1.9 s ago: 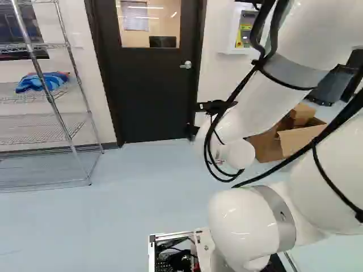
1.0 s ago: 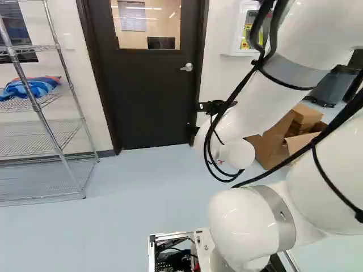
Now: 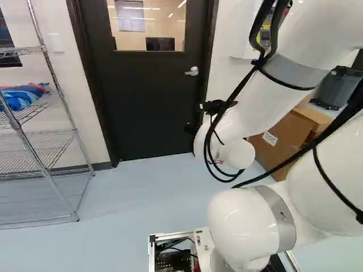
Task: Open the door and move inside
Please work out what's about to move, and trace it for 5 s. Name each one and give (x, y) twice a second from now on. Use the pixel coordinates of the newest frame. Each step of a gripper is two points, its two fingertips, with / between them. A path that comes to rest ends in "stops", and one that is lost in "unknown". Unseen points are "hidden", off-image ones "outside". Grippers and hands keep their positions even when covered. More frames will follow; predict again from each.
dark door with window: (149, 74) (148, 76) (148, 79) (148, 82) (148, 84) (148, 86) (147, 87) stops
robot's right gripper: (188, 123)/(212, 122) (188, 123)/(212, 122) (188, 123)/(212, 122) (188, 123)/(212, 122) (188, 123)/(212, 122) (188, 123)/(212, 122) (188, 123)/(212, 122) (188, 123)/(212, 122) (188, 123)/(212, 122) (187, 115)/(212, 114) (187, 107)/(212, 106)

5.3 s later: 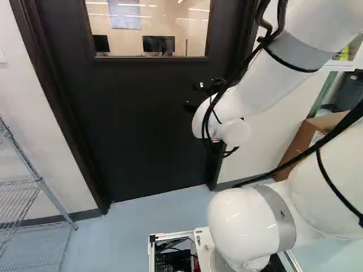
robot's right gripper: (187, 102)/(212, 102) (187, 94)/(211, 93) (187, 86)/(212, 86) (186, 80)/(211, 80) (184, 85)/(208, 85) (184, 86)/(207, 86) (184, 93)/(206, 92) (183, 99)/(206, 98) (183, 102)/(205, 102) (185, 99)/(207, 99) (185, 94)/(209, 94)

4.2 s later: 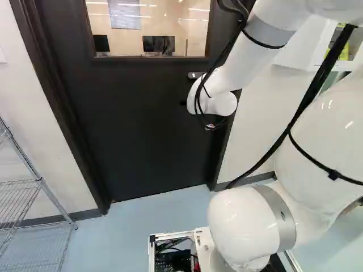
robot's right gripper: (184, 102)/(206, 101) (185, 97)/(208, 97) (186, 91)/(210, 91) (186, 84)/(210, 84) (189, 76)/(213, 76) (192, 74)/(216, 75) (192, 80)/(215, 81) (192, 87)/(215, 88) (191, 94)/(214, 94) (191, 100)/(213, 100) (191, 102)/(213, 103)

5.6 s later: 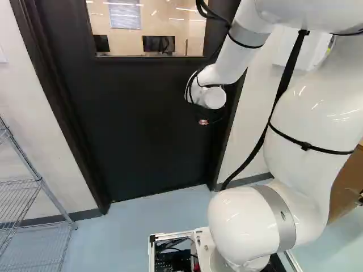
dark door with window: (144, 87) (143, 87) (141, 86) (138, 84) (135, 83) (133, 82) (130, 81) (126, 79) (123, 78) stops
robot's right gripper: (192, 99)/(213, 104) (193, 97)/(212, 107) (189, 95)/(207, 104) (184, 93)/(201, 101) (179, 90)/(195, 99) (172, 89)/(189, 96) (160, 89)/(178, 92) (152, 88)/(170, 90) (149, 87)/(166, 89) (155, 88)/(172, 90) (160, 89)/(178, 91)

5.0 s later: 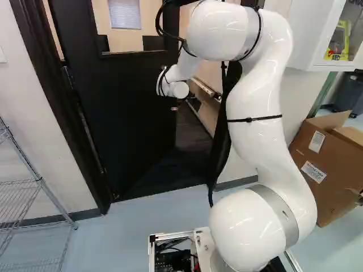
robot's right gripper: (160, 89)/(178, 91) (164, 88)/(183, 89) (168, 88)/(188, 89) (174, 91)/(194, 91) (180, 93)/(202, 93) (186, 96)/(209, 95) (193, 100)/(217, 98) (196, 100)/(220, 99) stops

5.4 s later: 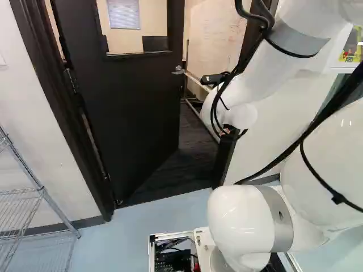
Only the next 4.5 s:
dark door with window: (125, 79) (128, 81) (131, 84) (135, 86) (139, 88) (143, 91) (147, 93) (148, 94) (151, 93) (157, 92)

